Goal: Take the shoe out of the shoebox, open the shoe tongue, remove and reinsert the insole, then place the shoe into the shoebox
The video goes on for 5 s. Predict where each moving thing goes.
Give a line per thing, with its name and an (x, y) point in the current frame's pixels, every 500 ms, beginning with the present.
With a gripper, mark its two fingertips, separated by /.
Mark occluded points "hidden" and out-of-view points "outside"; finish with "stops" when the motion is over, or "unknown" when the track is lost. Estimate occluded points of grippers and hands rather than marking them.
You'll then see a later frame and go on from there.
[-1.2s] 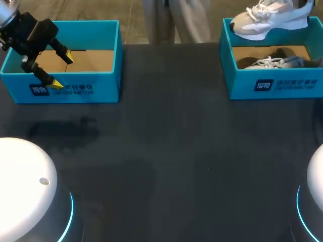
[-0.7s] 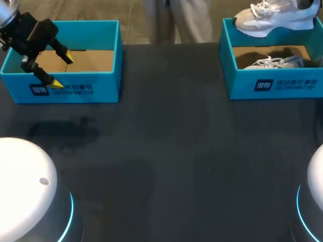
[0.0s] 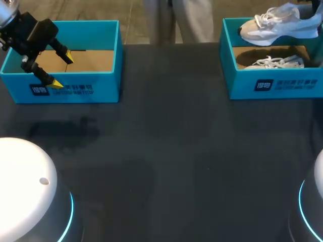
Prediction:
white sneaker: (281, 25) (279, 33) (275, 40) (273, 44) stops
robot's left gripper: (70, 65)/(61, 86) (70, 65)/(61, 87) (70, 65)/(61, 86) (70, 65)/(61, 86) (70, 65)/(61, 86) (70, 65)/(61, 87) (70, 65)/(61, 86) (70, 65)/(61, 87) (70, 65)/(61, 87) (71, 57)/(68, 77) (79, 51)/(89, 66)
robot's right gripper: outside (319, 27)/(322, 26) (312, 33)/(315, 32) (310, 40)/(313, 40) (309, 44)/(312, 43) (308, 45)/(313, 44) (299, 38)/(320, 33) (292, 26)/(315, 20) (289, 23)/(312, 15) (293, 26)/(318, 18) (295, 30)/(320, 24)

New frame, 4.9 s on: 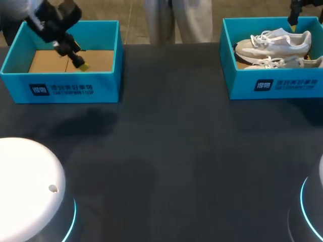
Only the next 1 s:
robot's left gripper: (79, 52)/(86, 69) (74, 50)/(92, 60) (78, 60)/(104, 61)
robot's right gripper: (294, 30)/(320, 23) (302, 34)/outside (314, 45)/outside

